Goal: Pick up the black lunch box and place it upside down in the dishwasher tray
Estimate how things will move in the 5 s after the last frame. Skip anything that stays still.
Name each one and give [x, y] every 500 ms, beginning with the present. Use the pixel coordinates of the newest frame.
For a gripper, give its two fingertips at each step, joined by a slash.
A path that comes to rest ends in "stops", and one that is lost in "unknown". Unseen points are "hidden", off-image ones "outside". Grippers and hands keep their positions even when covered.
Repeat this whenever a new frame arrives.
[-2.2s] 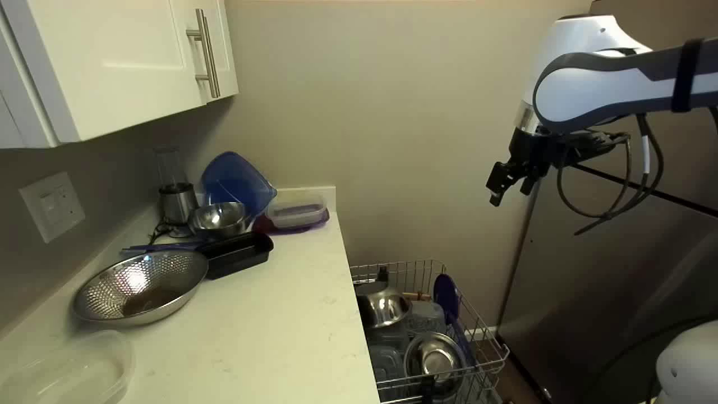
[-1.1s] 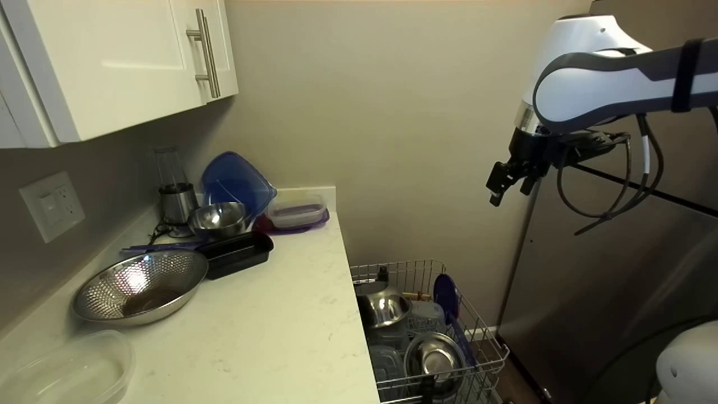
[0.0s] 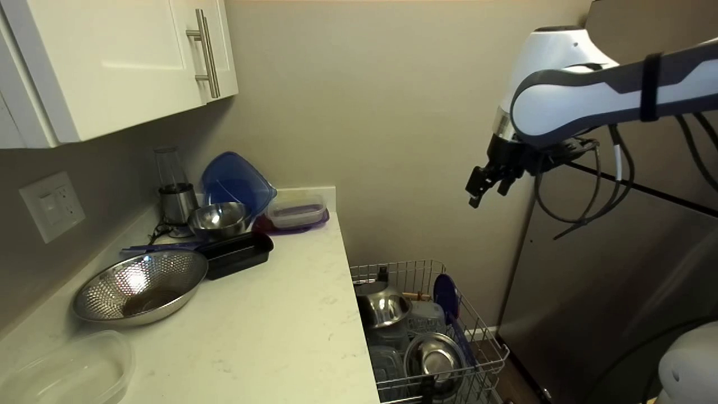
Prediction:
gripper: [502, 194]/[475, 205] [416, 197]/[396, 214] [372, 199]/[361, 219] [358, 198]/[352, 219] [358, 198]/[352, 219] [350, 196]/[351, 218] [313, 198]/[321, 218] [281, 212]/[297, 230] [273, 216]/[291, 234] [274, 219]/[292, 236] [265, 244]/[284, 262]

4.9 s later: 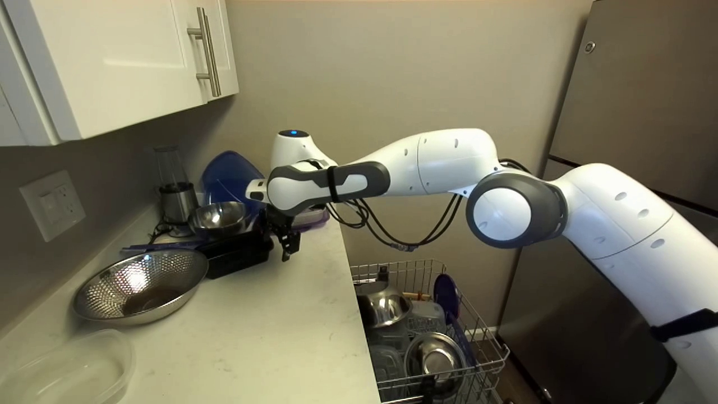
black lunch box: [233, 255] [233, 255] [233, 255] [234, 255] [243, 250] [258, 238] [286, 226] [330, 222] [366, 240] [402, 258] [434, 270]
gripper: [267, 242]/[285, 259] [257, 244]/[274, 263] [258, 249]/[274, 268] [260, 256]/[269, 267] [267, 254]/[268, 255] [286, 233]/[287, 234] [310, 218]/[311, 219] [358, 201]/[359, 201] [387, 220]/[388, 220] [422, 234]/[423, 234] [456, 240]/[457, 240]

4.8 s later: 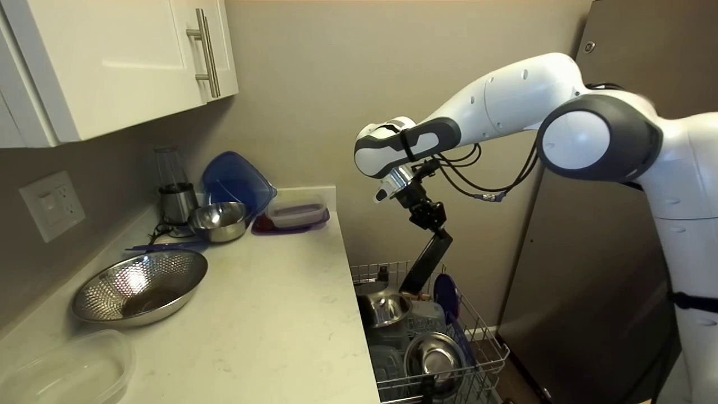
black lunch box: [426, 264] [445, 281] [446, 286] [436, 290] [420, 291] [405, 293] [394, 302] [390, 308] stops
gripper: [445, 236]/[446, 236] [466, 255]/[468, 255] [467, 264]/[468, 264] [467, 264]/[468, 264] [456, 272]/[457, 272] [435, 281]/[436, 281] [422, 290]/[423, 290] [416, 299]/[417, 299] [416, 298]/[417, 297] stops

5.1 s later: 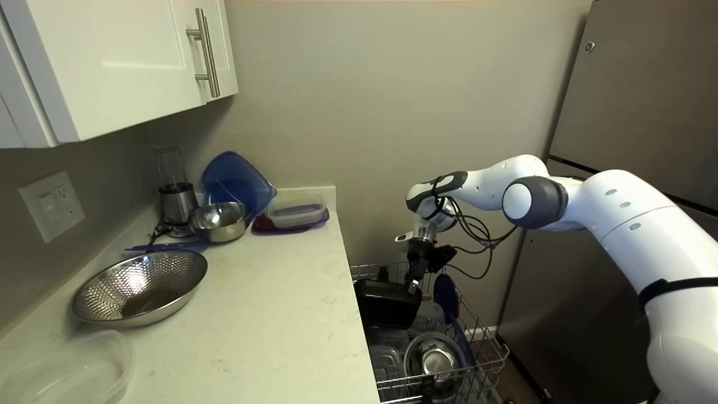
black lunch box: [386, 304] [391, 303] [392, 304] [391, 306] [387, 306] [377, 306] [373, 307] [372, 311] [367, 319] stops
gripper: [412, 296]/[412, 295] [415, 294]/[415, 293] [417, 295]/[417, 294] [415, 295]/[415, 294] [411, 296]/[411, 295] [392, 292]/[392, 290] [387, 291]/[387, 290] [383, 295]/[383, 293] [377, 304]/[376, 302] [372, 306]/[371, 305] [374, 301]/[372, 297]

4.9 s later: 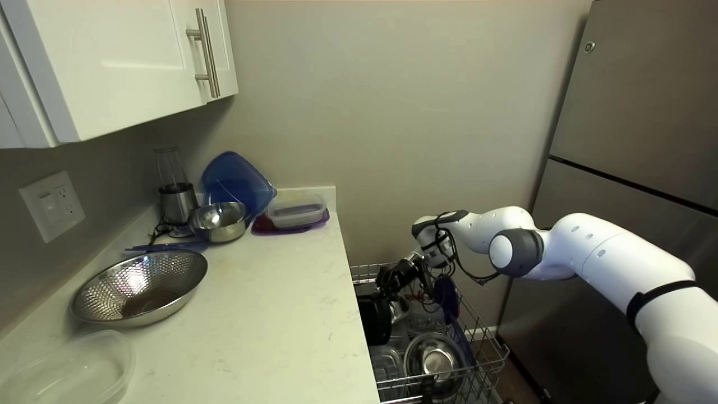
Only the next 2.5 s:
gripper: [373, 301]/[372, 299] [376, 302]/[371, 291] [380, 296]/[371, 277] [395, 278]/[386, 260] [402, 274]/[391, 256] [407, 272]/[394, 255]

